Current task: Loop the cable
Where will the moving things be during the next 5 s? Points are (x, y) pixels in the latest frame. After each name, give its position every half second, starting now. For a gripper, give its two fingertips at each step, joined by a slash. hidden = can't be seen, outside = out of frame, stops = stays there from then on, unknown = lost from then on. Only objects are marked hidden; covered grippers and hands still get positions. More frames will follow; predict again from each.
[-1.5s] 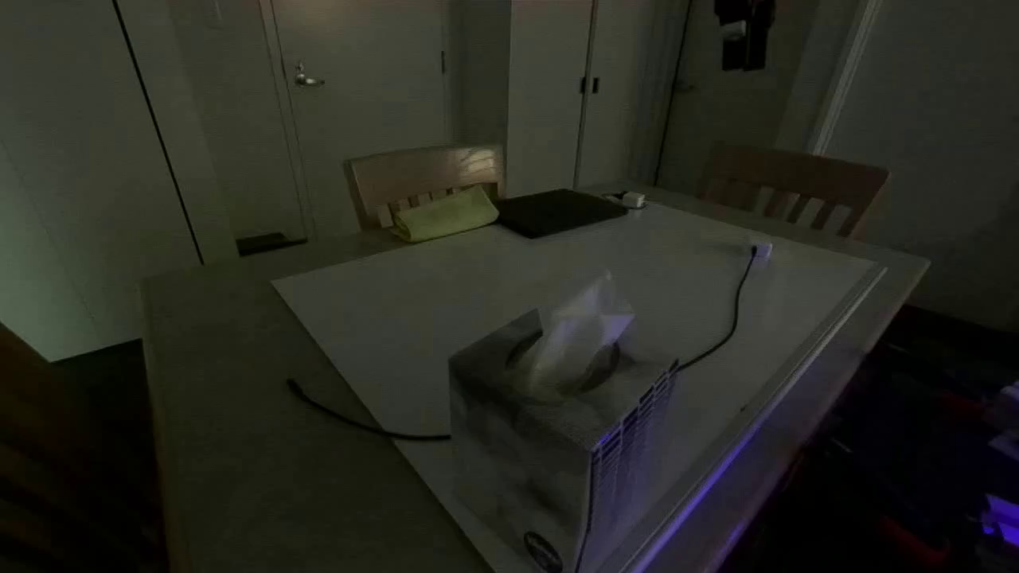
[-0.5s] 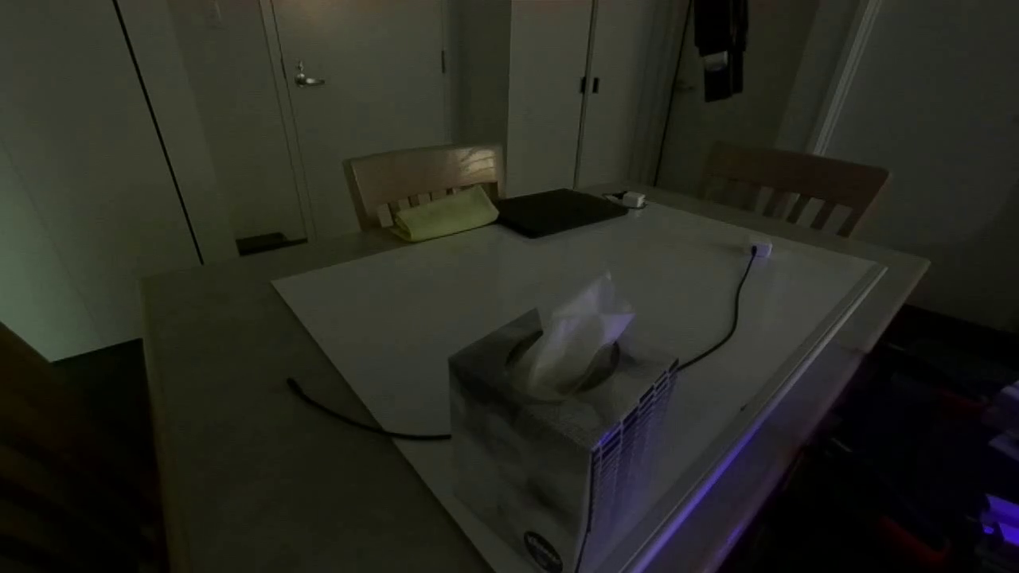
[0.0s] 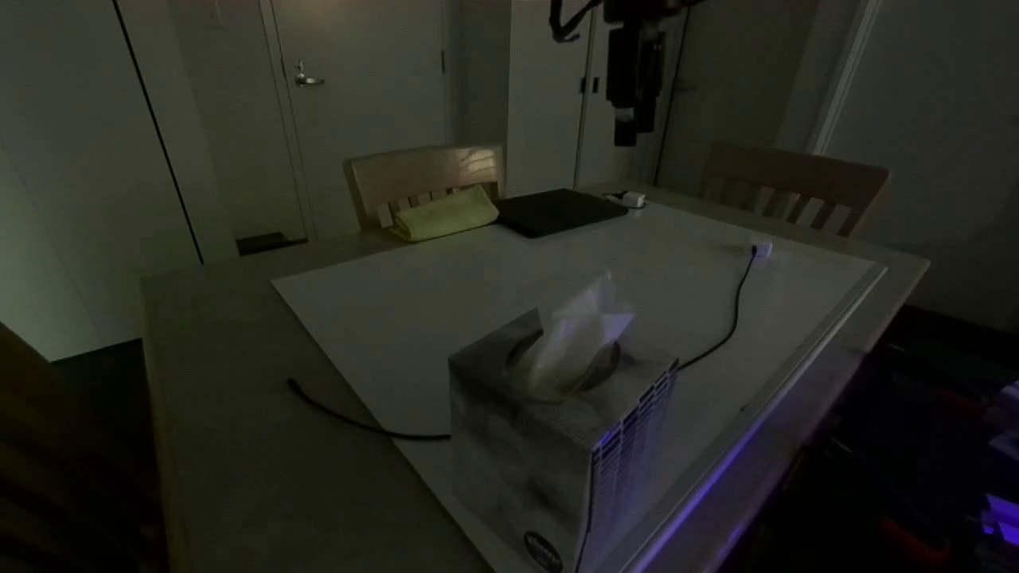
gripper: (641, 131)/(626, 143) (625, 137)/(608, 148) (582, 144)/(562, 156) (483, 164)/(464, 176) (464, 170)/(447, 182) (423, 187)/(406, 200) (380, 211)/(372, 224) (378, 226)/(333, 242) (370, 274)/(309, 305) (361, 283)/(300, 316) (338, 329)/(275, 379)

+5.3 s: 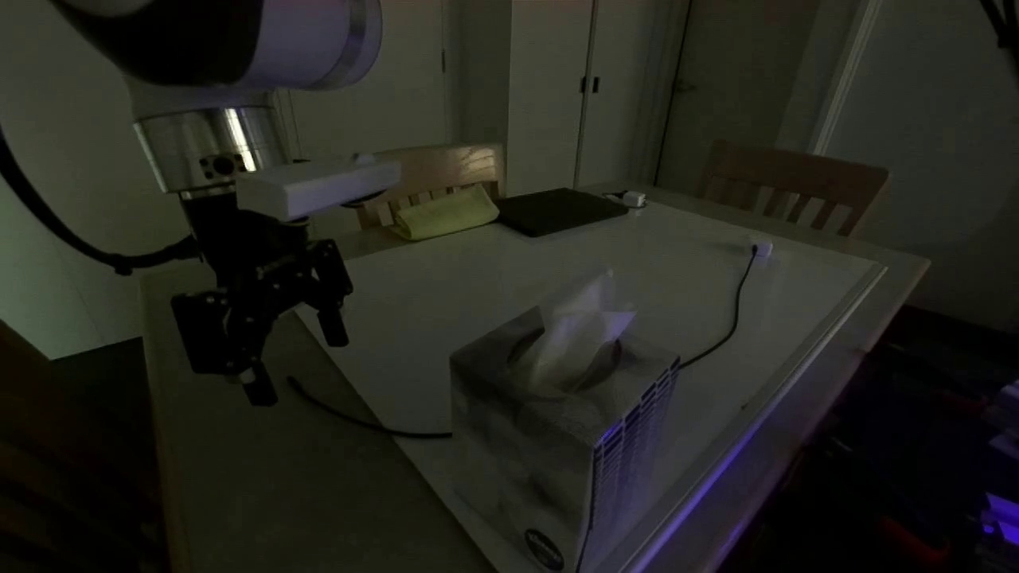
gripper: (335, 347)/(271, 401) (319, 338)/(252, 386) (318, 345)/(246, 379) (343, 337)/(268, 370) (353, 332)/(284, 371) (334, 337)/(264, 377) (273, 373)/(187, 424) (276, 367)/(193, 419) (288, 356)/(202, 404) (311, 362)/(228, 407) (315, 365)/(231, 409)

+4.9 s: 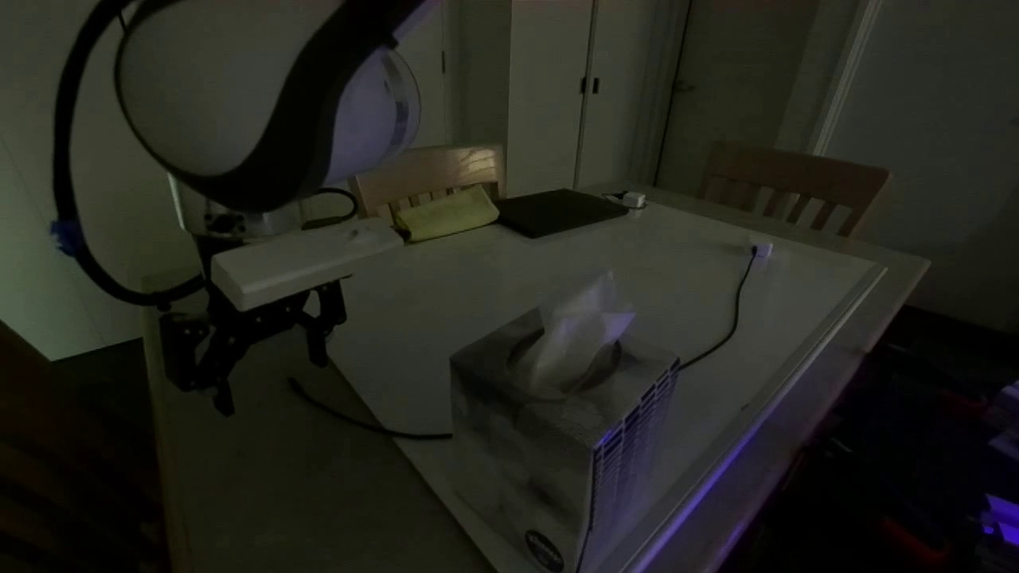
black charging cable: (541, 387) (541, 387) (541, 387) (541, 387) (538, 382) (538, 375) (544, 376) (550, 377) (554, 373) (557, 370) (572, 355)
gripper: (314, 364)/(231, 409) (322, 371)/(240, 416) (319, 383)/(260, 416) (302, 397)/(287, 406) (288, 392)/(284, 394) (286, 363)/(282, 364) (330, 345)/(326, 346) (336, 343)/(332, 344) (339, 344)/(335, 345) (360, 327)/(356, 327) (411, 305)/(408, 304)

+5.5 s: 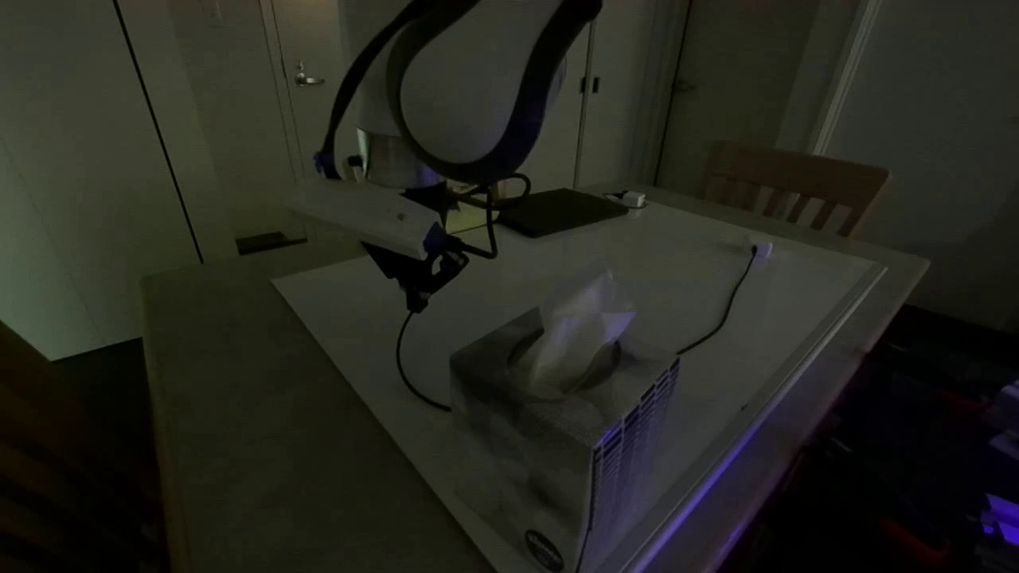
black charging cable: (573, 355) (579, 352) (591, 345) (596, 344) (600, 338) (607, 327) (612, 322) (620, 317) stops
gripper: (418, 308)/(415, 307) (442, 304)/(440, 303) (487, 297)/(486, 296) (503, 304)/(502, 303) (515, 300)/(514, 299) (550, 270)/(550, 269) (559, 272)/(560, 271) (588, 271)/(589, 270) (608, 291)/(625, 284) (603, 279)/(641, 264) (627, 252)/(657, 232)

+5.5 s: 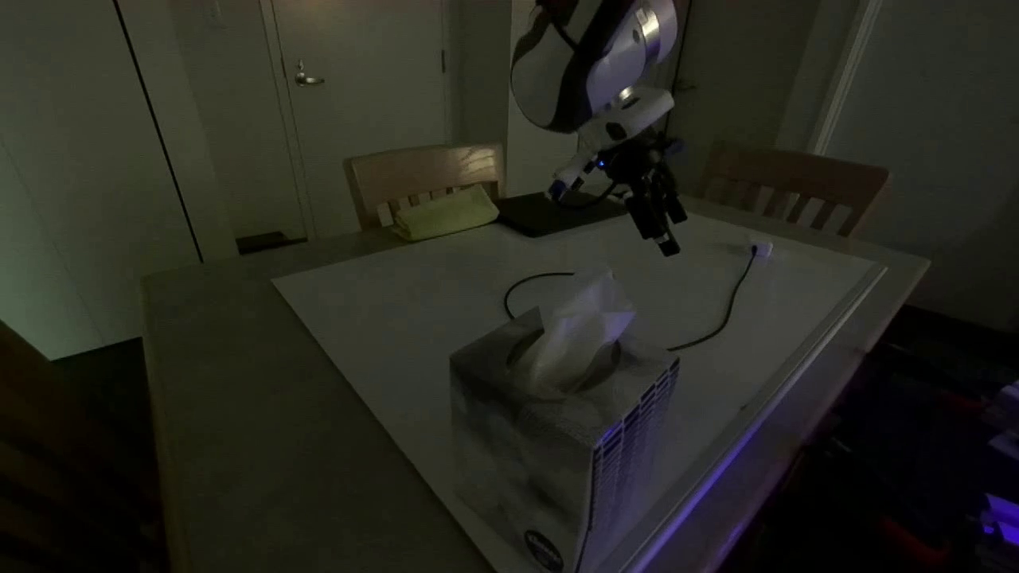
gripper: (675, 250)/(680, 220) (678, 249)/(681, 217) (707, 228)/(694, 192) (722, 222)/(710, 184) (728, 215)/(711, 178) (734, 210)/(708, 178) (742, 212)/(715, 180) (738, 208)/(705, 179) (763, 212)/(725, 186) (781, 213)/(735, 193) (792, 208)/(740, 193)

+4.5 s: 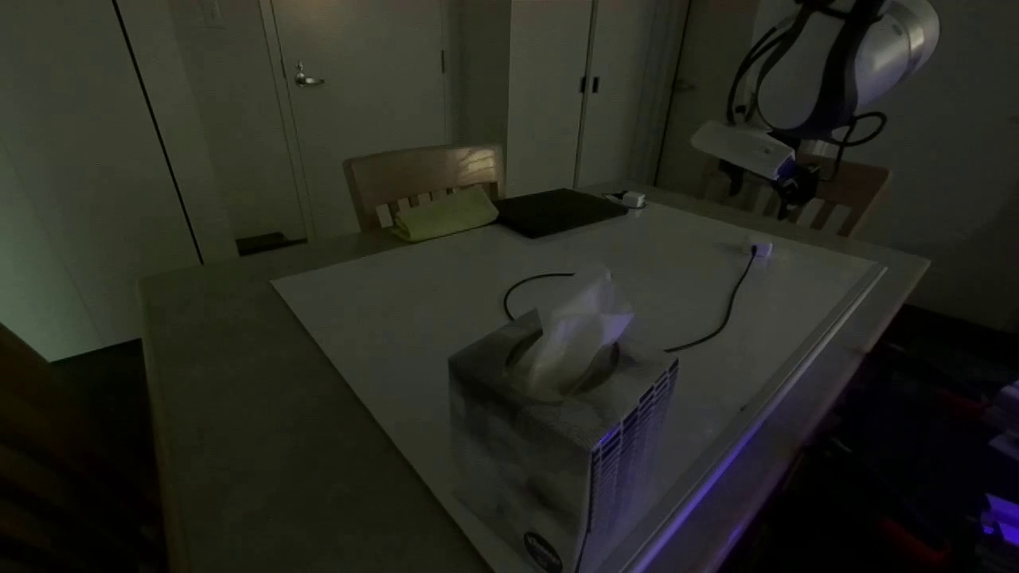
gripper: (781, 213)/(735, 193) (791, 208)/(739, 193) (790, 209)/(738, 195) (800, 207)/(746, 195) (816, 210)/(761, 199) (804, 207)/(751, 195) (803, 210)/(750, 198) (806, 216)/(753, 206) (808, 231)/(755, 219) (801, 236)/(751, 222) (795, 237)/(745, 223)

